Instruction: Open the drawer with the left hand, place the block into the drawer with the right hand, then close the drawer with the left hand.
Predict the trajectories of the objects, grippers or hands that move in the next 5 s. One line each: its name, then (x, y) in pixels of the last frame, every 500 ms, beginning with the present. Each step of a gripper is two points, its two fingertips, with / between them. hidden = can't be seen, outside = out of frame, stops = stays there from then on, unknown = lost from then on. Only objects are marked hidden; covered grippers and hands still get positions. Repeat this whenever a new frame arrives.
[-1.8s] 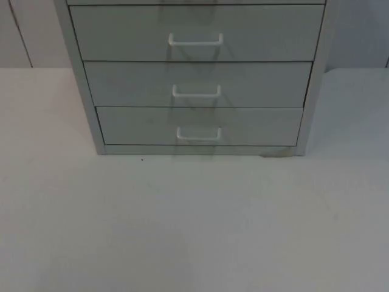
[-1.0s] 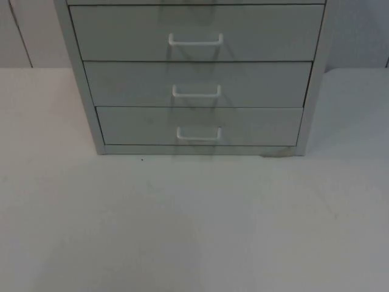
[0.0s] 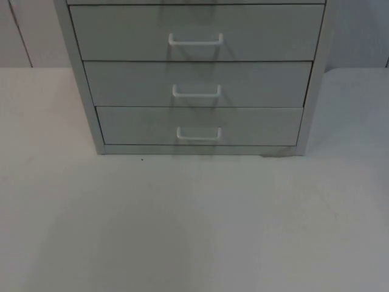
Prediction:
grey drawer with white handle: (199, 126) (199, 126) (199, 126) (199, 126) (199, 126) (199, 126) (199, 126) (199, 126) (199, 126) (199, 127) (197, 142)
robot's left gripper: outside outside outside/(16, 104) (127, 121)/(147, 142) (155, 150)/(163, 181) (190, 165)/(187, 193) (197, 146)/(196, 171) (196, 135)/(198, 158) (200, 134)/(200, 156) (197, 145)/(197, 147) (194, 171)/(194, 174)

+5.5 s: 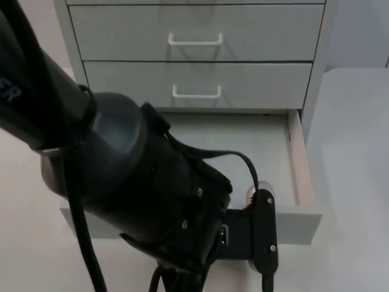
grey drawer with white handle: (193, 176) (193, 176) (194, 167) stops
robot's left gripper: (186, 251)/(186, 254) (185, 249)/(185, 255) (186, 214)/(190, 271) (184, 167)/(197, 232) (174, 96)/(202, 167) (58, 46)/(105, 84) outside outside outside stops

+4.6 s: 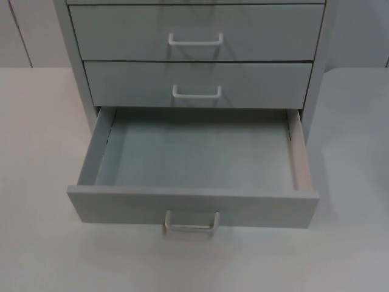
blue block: hidden hidden hidden hidden hidden hidden hidden hidden hidden (368, 170) (290, 167)
robot's right gripper: outside outside outside outside outside outside outside outside outside outside (269, 180)/(307, 166)

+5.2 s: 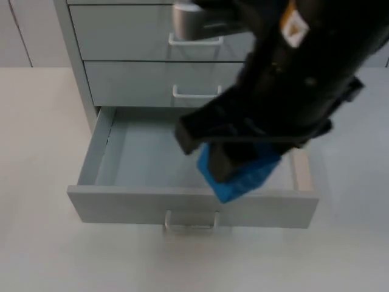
blue block: (238, 164) (213, 166) (223, 170) (223, 173) (222, 175) stops
robot's right gripper: (223, 170)/(262, 157) (194, 164)/(229, 158) (205, 170)/(237, 168) (205, 172)/(239, 170) (204, 146)/(243, 144) (225, 96)/(271, 90) (254, 130)/(299, 119) (272, 118)/(317, 103) (378, 115)/outside outside outside

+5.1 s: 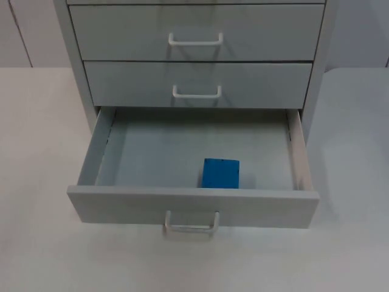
grey drawer with white handle: (194, 167) (194, 167) (194, 167) (194, 167) (194, 167) (194, 167) (195, 157) (197, 141) (198, 130) stops
blue block: (221, 176) (221, 176) (221, 176) (221, 176) (221, 176) (221, 176) (220, 155) (219, 128) hidden hidden hidden
robot's left gripper: outside outside/(11, 47) (145, 98)/(145, 98) (172, 183)/(172, 183) (186, 216)/(186, 216) (189, 216)/(189, 216) (205, 204)/(205, 204) (188, 146)/(188, 146) (173, 115)/(173, 115) (176, 116)/(176, 116) (186, 133)/(186, 133)

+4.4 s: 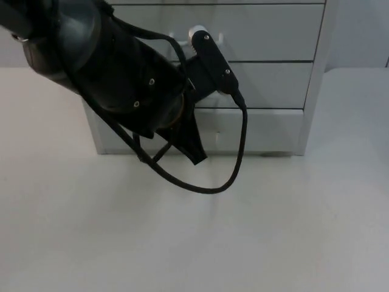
robot's left gripper: (174, 114)/(174, 114) (184, 132)/(184, 132) (184, 129)/(184, 129) (216, 140)/(216, 140) (203, 85)/(203, 85) (118, 10)/(118, 10) outside outside outside outside outside

